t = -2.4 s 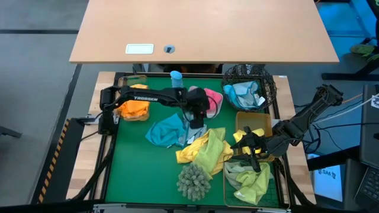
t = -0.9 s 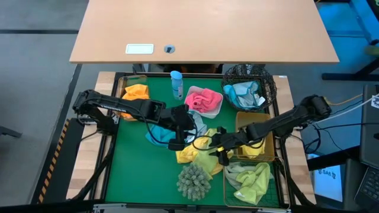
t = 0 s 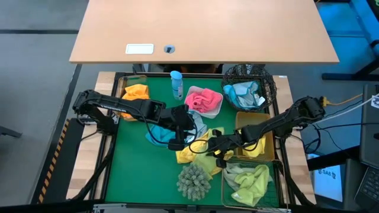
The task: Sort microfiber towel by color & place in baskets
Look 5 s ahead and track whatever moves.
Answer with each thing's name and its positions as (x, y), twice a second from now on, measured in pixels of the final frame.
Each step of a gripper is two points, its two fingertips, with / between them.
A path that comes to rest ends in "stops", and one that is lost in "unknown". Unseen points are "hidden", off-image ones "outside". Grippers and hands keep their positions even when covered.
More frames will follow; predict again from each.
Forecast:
lime green towel: (209, 154) (209, 153) (216, 155) (236, 171) (251, 184) (249, 183) (247, 182) (246, 181) stops
turquoise towel: (166, 131) (166, 131) (166, 131) (166, 131) (166, 131) (166, 131) (166, 131) (166, 131) (166, 131) (167, 131) (175, 132)
robot's left gripper: (194, 129)/(193, 135) (193, 129)/(192, 135) (193, 129)/(192, 135) (193, 129)/(192, 135) (193, 128)/(192, 134) (193, 128)/(192, 133) (191, 128)/(191, 134) (172, 133)/(173, 138) (168, 136)/(170, 140) (169, 137)/(169, 139) (179, 138)/(179, 138)
robot's right gripper: (207, 155)/(207, 152) (207, 153)/(207, 153) (219, 148)/(219, 148) (242, 160)/(242, 160) (251, 177)/(251, 177) (248, 164)/(248, 163) (248, 171)/(248, 170) (248, 176)/(247, 170) (244, 182)/(242, 176) (232, 163)/(230, 156) (217, 138)/(218, 131)

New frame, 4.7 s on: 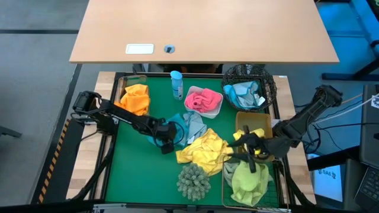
turquoise towel: (168, 131) (180, 133) (189, 130) (191, 129) (197, 128) (214, 118) (236, 94) (246, 84) stops
robot's left gripper: (172, 138)/(172, 139) (187, 135)/(187, 136) (199, 127)/(199, 127) (202, 126)/(202, 126) (203, 123)/(203, 125) stops
robot's right gripper: (227, 154)/(227, 147) (212, 135)/(213, 128) (199, 132)/(201, 124) (198, 130)/(200, 124) (200, 128)/(200, 126) (214, 118)/(215, 117) (240, 89)/(241, 88) (257, 73)/(258, 73) (257, 77)/(258, 76) (252, 80)/(254, 79) (251, 83)/(257, 80)

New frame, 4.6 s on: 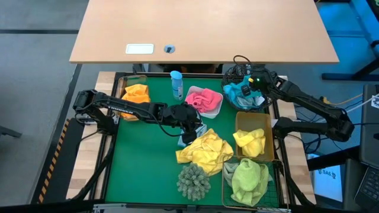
robot's left gripper: (202, 122)/(202, 125) (202, 122)/(202, 125) (200, 123)/(200, 126) (193, 125)/(194, 127) stops
robot's right gripper: (252, 80)/(254, 79) (251, 84)/(258, 80) (256, 76)/(264, 72) (251, 78)/(258, 75) (234, 104)/(236, 99) (216, 135)/(215, 127) (208, 143)/(209, 135) (206, 142)/(207, 135) (206, 138)/(206, 133) (206, 140)/(207, 135) (207, 141)/(207, 141)

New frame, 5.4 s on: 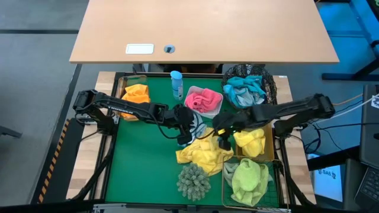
yellow towel: (205, 143) (213, 131) (238, 124) (242, 129) (247, 134) (249, 137) stops
robot's right gripper: (212, 134)/(212, 134) (227, 116)/(227, 116) (256, 105)/(256, 105) (284, 99)/(284, 99) (273, 113)/(273, 113) (263, 132)/(263, 132) (258, 140)/(258, 139) (257, 141)/(258, 140) (259, 146)/(261, 142) (256, 138)/(259, 133) (230, 135)/(232, 129)

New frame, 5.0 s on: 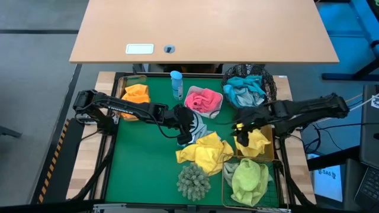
robot's left gripper: (194, 124)/(194, 127) (194, 124)/(194, 127) (194, 124)/(194, 127) (194, 124)/(194, 127) (187, 125)/(188, 127) (183, 127)/(184, 130) (183, 124)/(184, 126) (185, 126)/(186, 128) (186, 127)/(187, 128) (189, 129)/(189, 129) (197, 130)/(197, 130)
robot's right gripper: (230, 135)/(232, 129) (229, 141)/(230, 134) (244, 139)/(245, 133) (249, 137)/(251, 131) (248, 136)/(249, 130) (244, 136)/(245, 130) (226, 136)/(227, 130) (220, 136)/(220, 130) (219, 136)/(220, 130) (219, 136)/(220, 129) (215, 137)/(216, 130)

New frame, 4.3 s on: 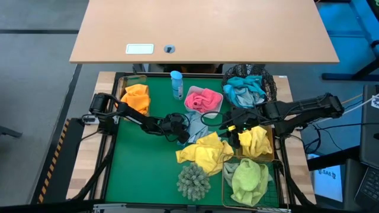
pale blue towel: (192, 129) (195, 129) (198, 129) (201, 130) (202, 130) (203, 130) (205, 129) (214, 125) (223, 120) (234, 108) (250, 83)
robot's left gripper: (186, 128)/(186, 128) (194, 131)/(194, 131) (203, 130)/(203, 130) (208, 130)/(208, 130) (210, 132)/(210, 132) stops
robot's right gripper: (219, 136)/(220, 129) (218, 136)/(219, 129) (207, 136)/(207, 129) (206, 133)/(207, 126) (209, 134)/(209, 127) (209, 133)/(209, 129) (210, 135)/(210, 134) (219, 132)/(219, 131) (229, 122)/(229, 121) (243, 101)/(243, 100) (269, 69)/(270, 68)

